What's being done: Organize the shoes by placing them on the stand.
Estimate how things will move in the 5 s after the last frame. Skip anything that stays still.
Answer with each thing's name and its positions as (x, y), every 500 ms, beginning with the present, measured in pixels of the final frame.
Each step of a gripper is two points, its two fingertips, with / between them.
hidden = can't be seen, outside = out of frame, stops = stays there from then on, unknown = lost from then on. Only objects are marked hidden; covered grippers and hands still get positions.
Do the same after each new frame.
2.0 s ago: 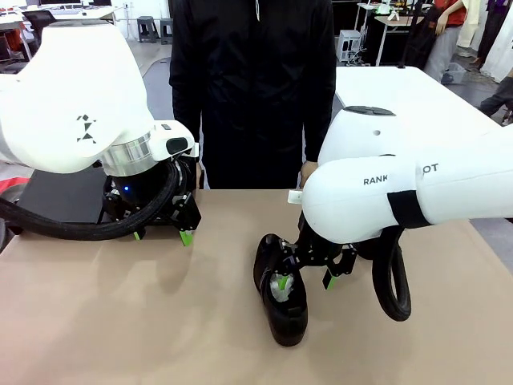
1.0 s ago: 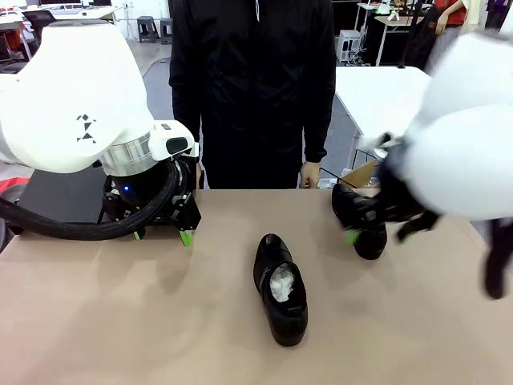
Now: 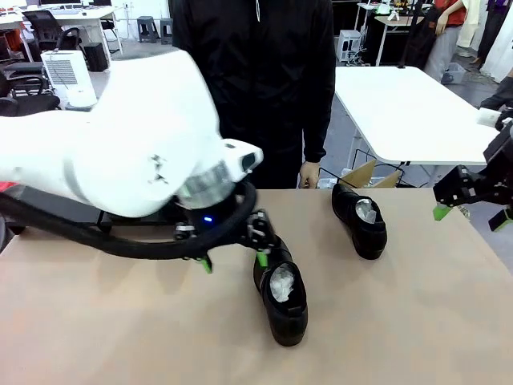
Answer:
black leather shoe with paper stuffing: (281, 290) (281, 290) (281, 290) (281, 290) (281, 290) (282, 290) (282, 287) (264, 270) (207, 230) (194, 215) (116, 143)
robot's left gripper: (261, 262)/(212, 267) (316, 261)/(268, 267) (340, 268)/(293, 273) (341, 285)/(296, 288) (336, 289)/(296, 291) (319, 293)/(302, 293) (305, 292)/(303, 292) (292, 276)/(290, 276) (224, 221)/(222, 221) (224, 222)/(222, 222) (126, 124)/(124, 123)

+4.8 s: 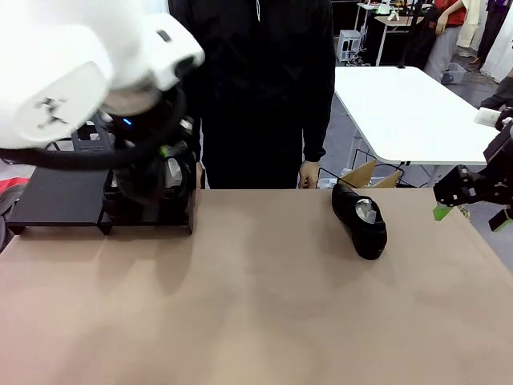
black leather shoe with paper stuffing: (146, 149) (71, 133) (61, 144) (42, 140) (38, 150) (44, 166) (46, 172) (45, 174) stops
robot's left gripper: (164, 149)/(161, 149) (82, 134)/(80, 133) (70, 147)/(68, 146) (55, 139)/(53, 138) (44, 147)/(42, 146) (56, 171)/(54, 170) (57, 174)/(56, 174) (55, 176)/(53, 176) (56, 181)/(47, 179) (57, 173)/(27, 166) (61, 172)/(20, 163)

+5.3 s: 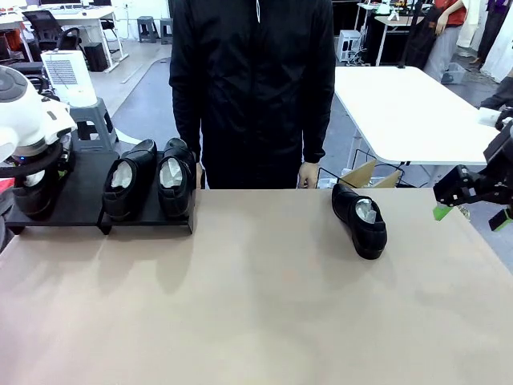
robot's left gripper: (61, 172)/(20, 163) (58, 164)/(16, 155) (59, 143)/(14, 134) (102, 186)/(63, 176) (104, 191)/(65, 185) (104, 209)/(58, 219) (109, 210)/(63, 219) stops
robot's right gripper: (491, 228)/(438, 215) (491, 228)/(438, 215) (491, 228)/(438, 215) (491, 228)/(438, 215) (485, 228)/(434, 218) (423, 213)/(382, 215) (381, 205)/(346, 213) (374, 215)/(338, 219) (371, 214)/(336, 218) (359, 218)/(327, 220) (355, 220)/(332, 222)

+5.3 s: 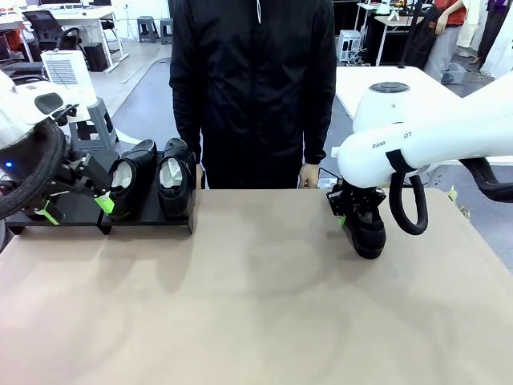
black leather shoe with paper stuffing: (359, 221) (361, 221) (361, 212) (363, 218) (340, 248) (316, 277) (306, 290) stops
robot's right gripper: (355, 223)/(341, 224) (353, 228)/(351, 228) (352, 219)/(351, 219) (351, 229)/(349, 229) (329, 251)/(327, 251) (300, 297)/(298, 297) (295, 301)/(289, 301) (306, 289)/(278, 291) (314, 278)/(269, 282) stops

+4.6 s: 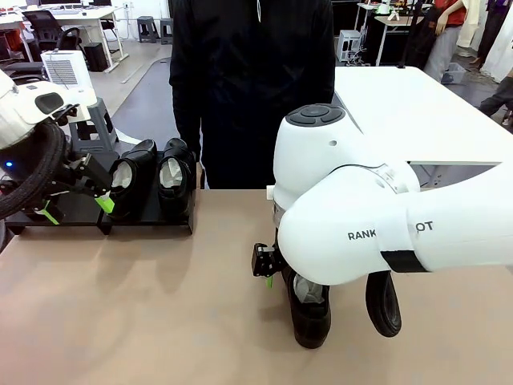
robot's left gripper: (109, 209)/(63, 218) (109, 209)/(63, 218) (150, 210)/(101, 224) (173, 226)/(121, 241) (268, 288)/(213, 292) (295, 281)/(244, 275) (308, 289)/(261, 281) (313, 287)/(267, 288) (311, 296)/(266, 296) (301, 296)/(274, 297) (293, 297)/(288, 297)
robot's right gripper: (314, 279)/(270, 283) (322, 271)/(276, 274) (418, 241)/(366, 237) (425, 246)/(373, 240) (462, 246)/(405, 237) (500, 260)/(438, 244) (496, 257)/(434, 242) stops

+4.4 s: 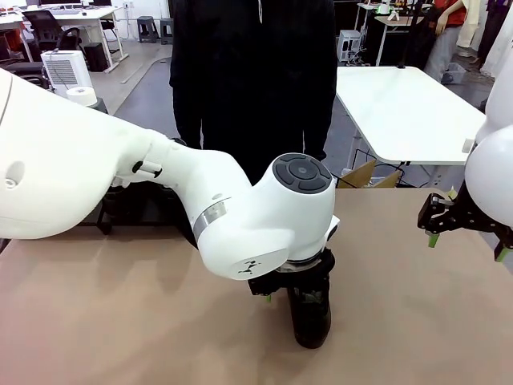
black leather shoe with paper stuffing: (306, 290) (308, 289) (310, 287) (313, 286) (267, 254) (230, 228) (213, 208) (137, 134) (110, 139) (92, 145) (79, 152)
robot's left gripper: (303, 296)/(271, 297) (295, 297)/(285, 297) (292, 297)/(290, 297) (298, 290)/(296, 290) (264, 256)/(262, 256) (211, 228)/(208, 228) (199, 201)/(197, 201) (104, 140)/(102, 140) (95, 144)/(93, 144) (50, 139)/(48, 139) (59, 162)/(57, 162)

